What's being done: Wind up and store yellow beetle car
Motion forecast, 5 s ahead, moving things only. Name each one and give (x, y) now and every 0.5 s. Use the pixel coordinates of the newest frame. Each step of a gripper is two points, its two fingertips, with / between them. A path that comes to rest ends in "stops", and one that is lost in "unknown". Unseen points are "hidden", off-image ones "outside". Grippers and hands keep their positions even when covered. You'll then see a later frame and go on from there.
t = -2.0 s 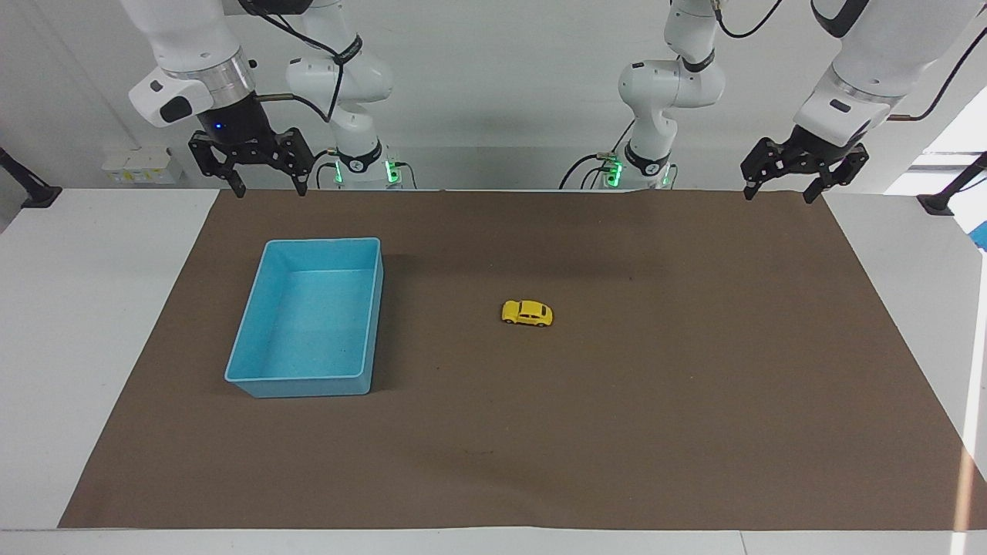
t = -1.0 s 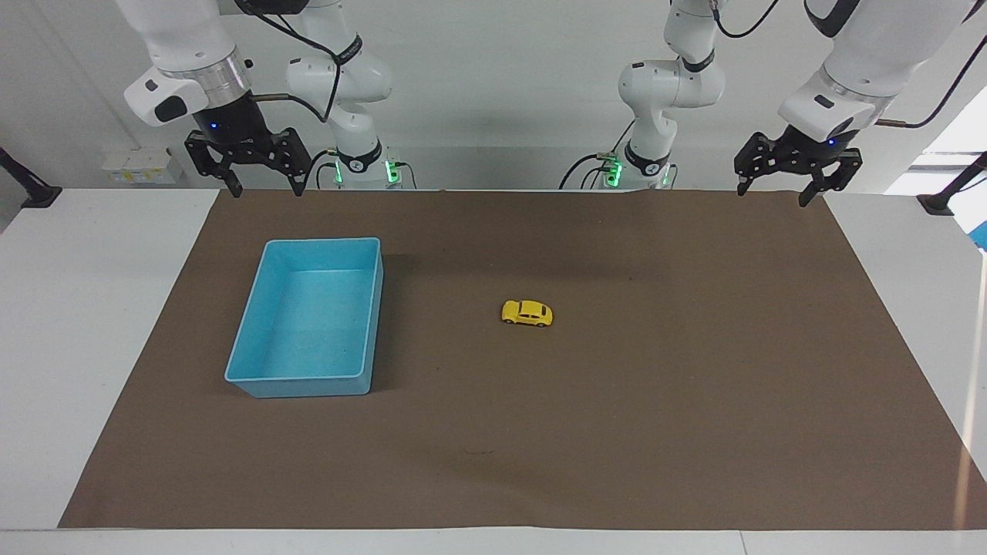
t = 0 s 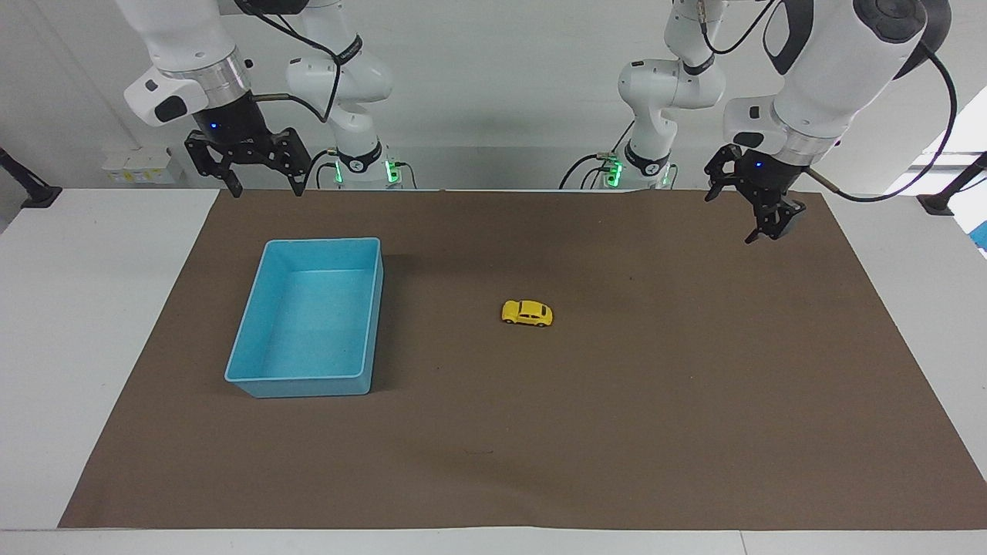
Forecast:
yellow beetle toy car: (527, 313) (527, 313) (527, 313) (527, 313) (527, 313) (527, 313) (526, 309) (538, 310) (556, 310) (578, 311) (598, 313)
robot's left gripper: (713, 201)/(751, 239) (688, 226)/(709, 269) (637, 259)/(649, 301) (577, 283)/(580, 320) (542, 286)/(544, 321) (528, 289)/(531, 321) (527, 300)/(530, 315) (538, 300)/(541, 315) (558, 301)/(562, 316) (581, 302)/(585, 318) (601, 304)/(606, 320)

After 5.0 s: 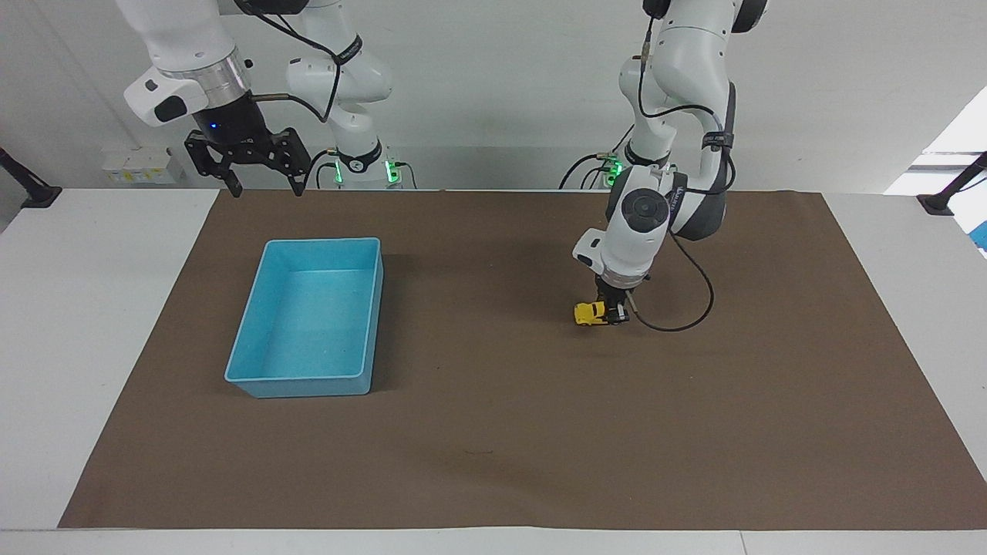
yellow beetle toy car: (600, 313) (620, 315) (609, 315) (479, 315) (413, 315) (404, 315) stops
robot's left gripper: (603, 304)/(608, 320) (621, 306)/(627, 322) (627, 299)/(640, 335) (632, 288)/(660, 321) (664, 290)/(712, 306) (729, 269)/(781, 274) (749, 229)/(805, 231) (754, 216)/(809, 218) stops
robot's right gripper: (241, 193)/(298, 192) (241, 193)/(298, 192) (241, 193)/(298, 192) (241, 193)/(298, 192) (243, 191)/(301, 189) (292, 189)/(343, 164) (320, 206)/(341, 168) (386, 277)/(392, 237) (394, 297)/(398, 260) (401, 319)/(403, 284) (403, 328)/(405, 295)

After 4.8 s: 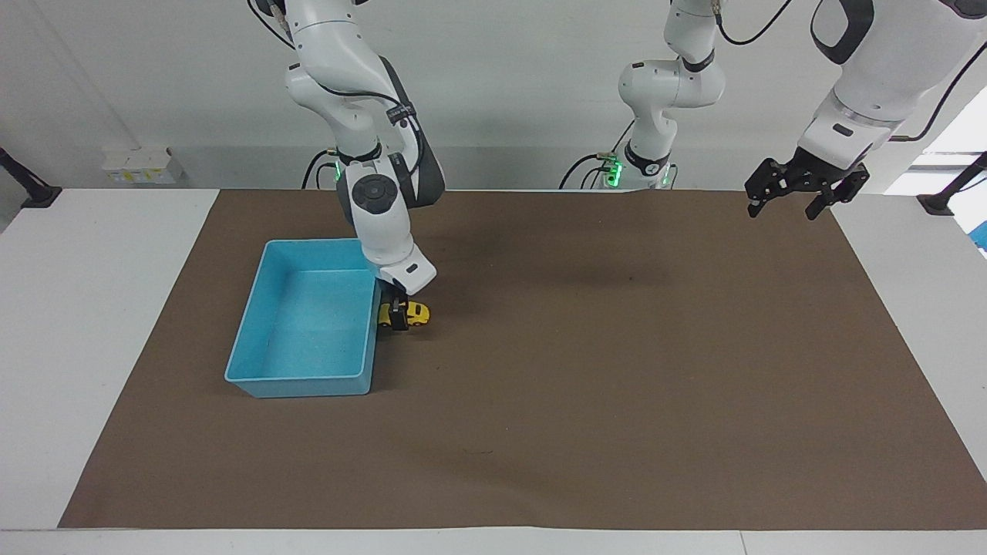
yellow beetle toy car: (404, 315) (407, 314) (416, 310) (418, 310) (416, 307) (392, 294) (339, 293) (319, 295) (324, 307) (330, 318) (330, 318)
robot's right gripper: (403, 328)/(405, 294) (404, 322)/(405, 305) (418, 317)/(418, 301) (419, 318)/(419, 301) (418, 315)/(419, 297) (385, 300)/(388, 282) (323, 302)/(325, 283) (317, 302)/(320, 284) (323, 312)/(325, 295) (327, 323)/(330, 301) (318, 322)/(326, 284)

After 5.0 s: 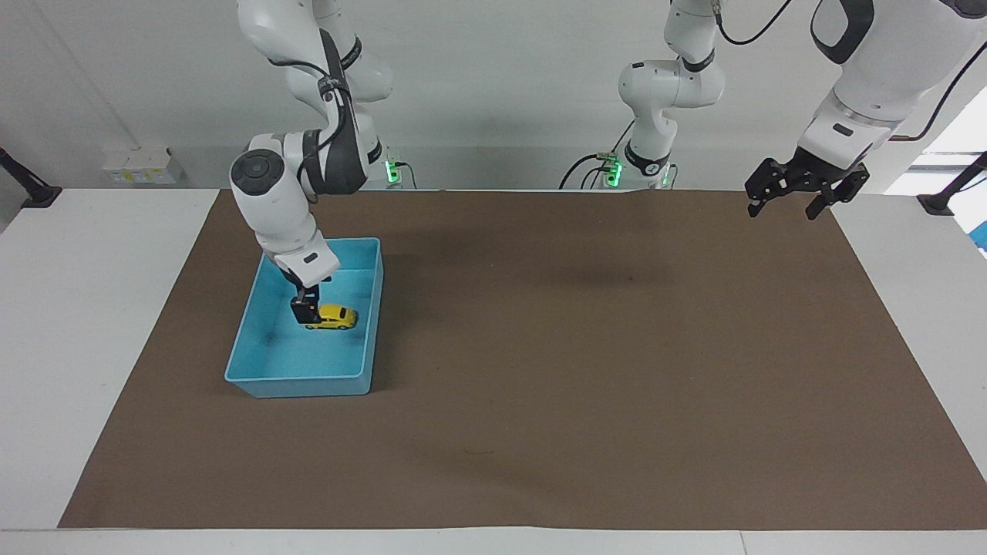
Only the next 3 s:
robot's right gripper: (317, 320)/(326, 282) (300, 298)/(323, 258) (285, 254)/(329, 223) (284, 221)/(338, 210) (267, 202)/(322, 201) (259, 201)/(314, 201) (245, 201)/(300, 202)

